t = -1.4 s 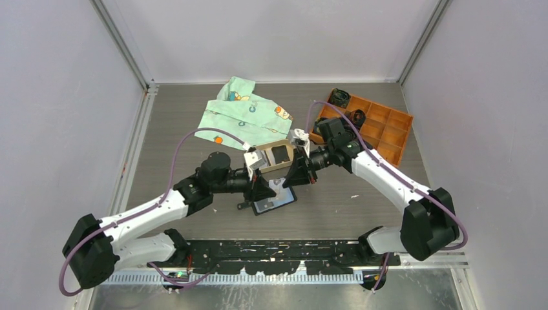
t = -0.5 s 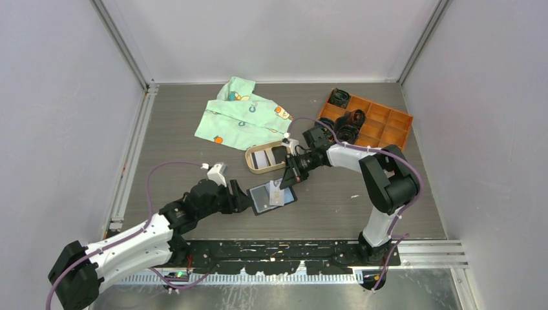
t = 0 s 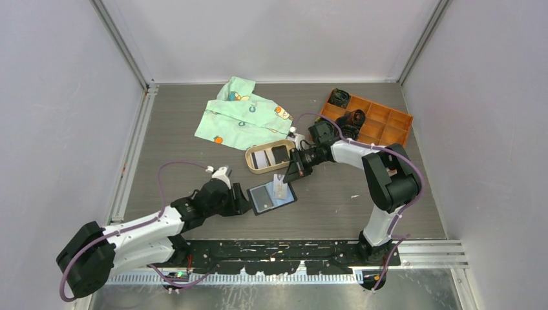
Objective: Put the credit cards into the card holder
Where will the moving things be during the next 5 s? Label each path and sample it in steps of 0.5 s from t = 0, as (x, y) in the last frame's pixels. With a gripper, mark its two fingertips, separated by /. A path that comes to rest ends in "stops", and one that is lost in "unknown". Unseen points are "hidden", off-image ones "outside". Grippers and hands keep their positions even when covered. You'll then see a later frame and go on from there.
silver credit card: (280, 187) (279, 188) (277, 190) (277, 191) (277, 192) (277, 193) (277, 193) (275, 194) stops
robot's left gripper: (240, 206)/(251, 205) (242, 204)/(250, 203) (243, 202)/(251, 202) (244, 204)/(252, 203) (247, 201)/(255, 201) (249, 199)/(256, 198) (250, 198)/(256, 197) (251, 197)/(257, 197) stops
robot's right gripper: (284, 181)/(284, 181) (282, 181)/(282, 181) (280, 183)/(281, 183) (282, 186)/(282, 186) (280, 187)/(280, 187) (282, 187)/(282, 187) (282, 187)/(282, 187) (280, 190)/(280, 190) stops

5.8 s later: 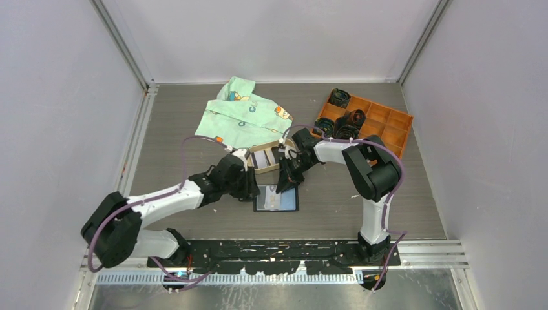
robot's left gripper: (251, 191)/(259, 191) (278, 200)/(279, 200) (288, 198)/(290, 199) (280, 197)/(284, 197) (276, 194)/(280, 194) (254, 192)/(264, 194) (235, 198)/(249, 198) (243, 201)/(250, 201) (246, 202)/(252, 202) stops

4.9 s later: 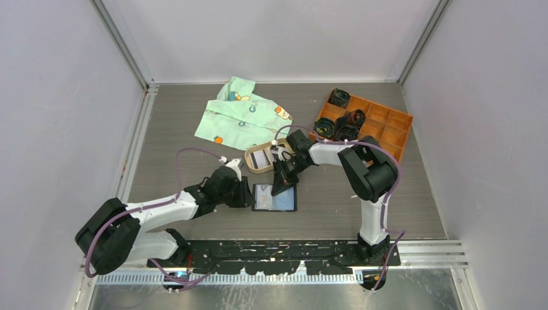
robot's left gripper: (249, 200)/(255, 201) (249, 200)/(255, 200) (250, 201)/(255, 201) (252, 201)/(258, 202) (250, 192)/(259, 193) (256, 167)/(266, 166) (270, 136)/(281, 133) (251, 144)/(270, 141) (224, 185)/(243, 187) (237, 195)/(246, 195) (241, 197)/(245, 197)
robot's right gripper: (272, 194)/(273, 194) (272, 192)/(273, 192) (273, 195)/(273, 195) (270, 196)/(271, 196) (276, 186)/(277, 186) (291, 165)/(292, 163) (301, 160)/(302, 159) (298, 164)/(299, 163) (290, 177)/(291, 176) (289, 189)/(290, 187) (291, 191)/(291, 190)

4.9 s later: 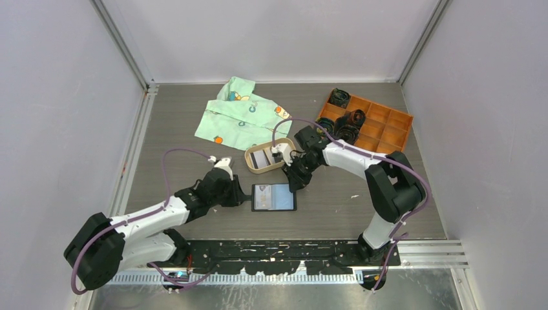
black card holder: (274, 198) (274, 198) (277, 196) (279, 193) (279, 191) (279, 192) (280, 193) (282, 193) stops
robot's left gripper: (241, 197)/(245, 197) (242, 197)/(244, 197) (249, 194)/(250, 194) (260, 184)/(261, 184) (286, 187)/(286, 187) (291, 194)/(292, 194) (293, 196)/(295, 197) (281, 186)/(290, 188) (258, 198)/(270, 197) (270, 195)/(279, 192) (278, 194)/(284, 191)
robot's right gripper: (291, 191)/(291, 189) (291, 190)/(292, 189) (290, 189)/(291, 187) (297, 181)/(299, 180) (301, 175)/(302, 174) (292, 175)/(293, 174) (284, 187)/(286, 187) stops

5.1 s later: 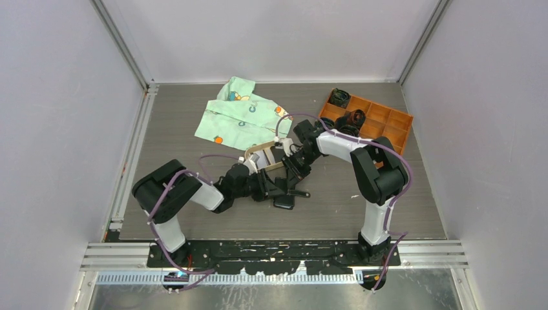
black card holder: (285, 194) (284, 194) (281, 196) (281, 201) (283, 206) stops
robot's left gripper: (280, 194)/(284, 192) (278, 194)/(280, 195) (277, 194)/(278, 196) (281, 202)/(280, 204) (281, 196)/(280, 220) (258, 197)/(271, 215) (268, 208)/(274, 212) (276, 206)/(279, 207) (278, 203)/(280, 204) stops
robot's right gripper: (289, 188)/(290, 187) (297, 169)/(298, 168) (308, 156)/(321, 146) (305, 155)/(318, 146) (303, 161)/(314, 151) (296, 176)/(300, 170) (290, 182)/(293, 180) (287, 185)/(290, 183) stops

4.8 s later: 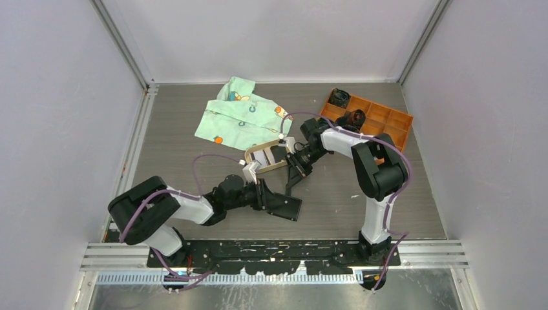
robot's right gripper: (288, 187)/(289, 186) (289, 187)/(290, 186) (288, 187)/(289, 186) (288, 187)/(289, 186) (289, 185)/(289, 185) (290, 192)/(290, 192) (290, 199)/(290, 198) (290, 201)/(290, 201) stops

